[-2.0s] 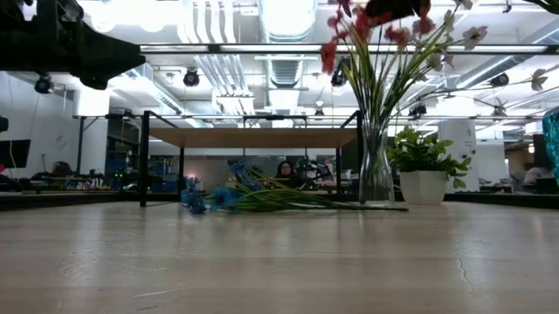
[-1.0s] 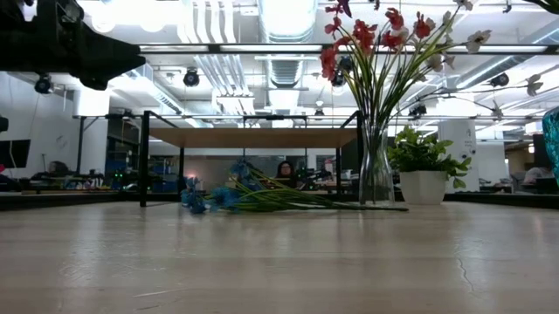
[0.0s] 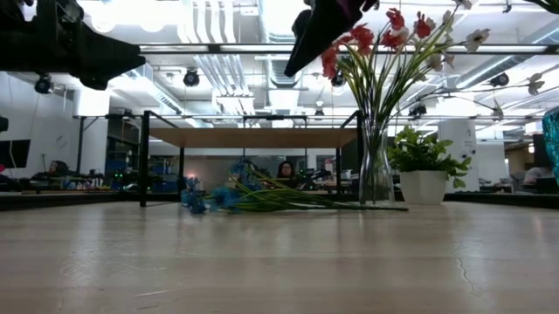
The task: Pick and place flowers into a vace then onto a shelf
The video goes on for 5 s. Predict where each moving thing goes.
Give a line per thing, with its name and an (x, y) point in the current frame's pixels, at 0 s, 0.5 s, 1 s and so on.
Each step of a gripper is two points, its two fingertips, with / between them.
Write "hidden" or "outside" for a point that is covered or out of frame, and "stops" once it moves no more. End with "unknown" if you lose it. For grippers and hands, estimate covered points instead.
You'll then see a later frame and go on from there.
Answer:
blue flower bunch: (266, 194) (266, 194) (266, 194) (266, 194) (266, 194) (269, 196) (248, 181) (259, 131) (289, 59) (318, 34) (322, 44)
robot's right gripper: (298, 63)/(289, 74) (294, 113)/(283, 115) (302, 177)/(298, 169) (310, 211)/(308, 198) (311, 212)/(307, 201) (314, 209)/(313, 205) (317, 200)/(317, 200) (290, 131)/(290, 131) (293, 47)/(293, 47) (328, 53)/(328, 53) (328, 56)/(328, 56)

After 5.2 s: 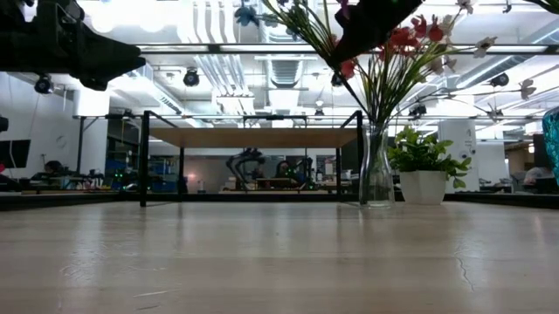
blue flower bunch: (318, 49) (326, 52) (333, 54) (337, 69) (338, 81) (338, 89) (341, 86) stops
red flower bunch: (386, 83) (387, 84) (390, 85) (395, 88) (400, 92) (403, 96) (402, 94) (395, 87) (390, 79) (387, 69) (385, 61)
white flower bunch: (431, 95) (431, 95) (431, 95) (431, 98) (430, 102) (429, 108) (429, 106) (427, 100) (425, 96) stops
robot's right gripper: (330, 63)/(330, 63) (334, 70)/(334, 70) (340, 64)/(340, 64) (347, 83)/(347, 83) (354, 96)/(354, 96) (354, 105)/(354, 105) (350, 101)/(351, 101) (345, 86)/(352, 89) (337, 69)/(344, 75) (330, 58)/(342, 70) (323, 21)/(334, 43)

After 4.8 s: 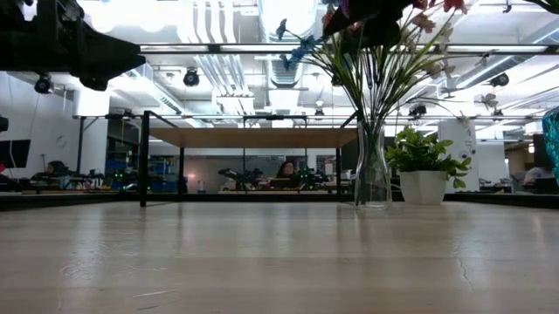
blue flower bunch: (344, 88) (346, 87) (349, 88) (351, 88) (352, 89) (358, 90) stops
red flower bunch: (386, 63) (384, 57) (380, 48) (379, 44) (382, 40) (383, 36) (385, 37) (387, 38) (387, 35) (386, 32) (384, 26)
robot's right gripper: (326, 34)/(337, 52) (325, 10)/(334, 34) outside/(330, 19) outside/(333, 13) outside/(341, 4) outside/(334, 10) outside/(347, 12) outside/(357, 11) outside/(383, 15) outside outside

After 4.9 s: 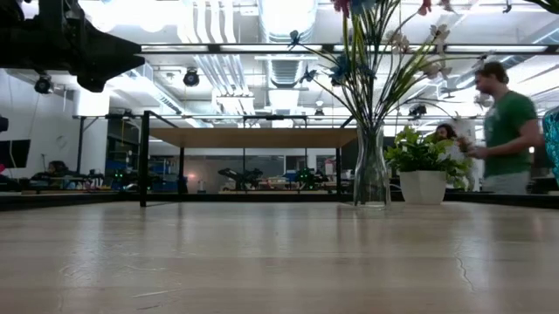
red flower bunch: (384, 28) (383, 17) (384, 9) (384, 4) hidden hidden hidden hidden hidden hidden hidden

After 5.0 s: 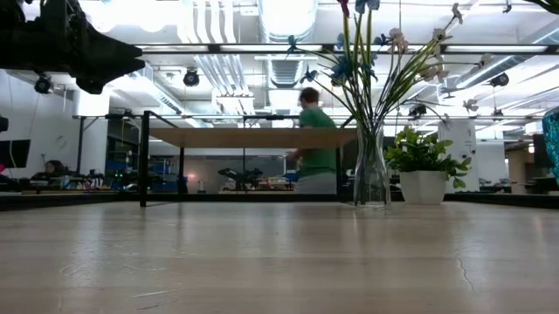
red flower bunch: hidden hidden (411, 0) (404, 0) (397, 0) (392, 0) (380, 2) (378, 3) (379, 3) (377, 5) (376, 8)

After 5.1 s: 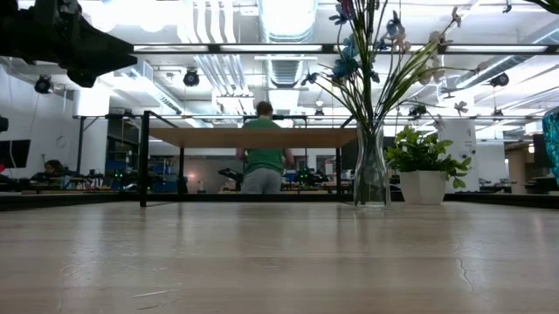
blue flower bunch: (362, 92) (369, 92) (382, 94) stops
red flower bunch: (376, 9) (379, 24) (384, 37) (388, 37) (390, 36) (389, 33) (387, 26) (384, 15) (380, 4) stops
white flower bunch: (416, 97) (409, 100) (408, 107) (410, 106) (412, 105) (413, 108) stops
clear glass vase: (372, 167) (376, 167) (386, 169) stops
robot's left gripper: (137, 46)/(135, 36) (137, 47)/(135, 36) (137, 46)/(134, 35) (137, 45)/(134, 34) (136, 45)/(134, 35) (136, 46)/(134, 35) (136, 46)/(134, 35) (136, 48)/(134, 38) outside outside outside
robot's right gripper: outside outside outside/(328, 11) outside outside outside outside outside outside outside outside

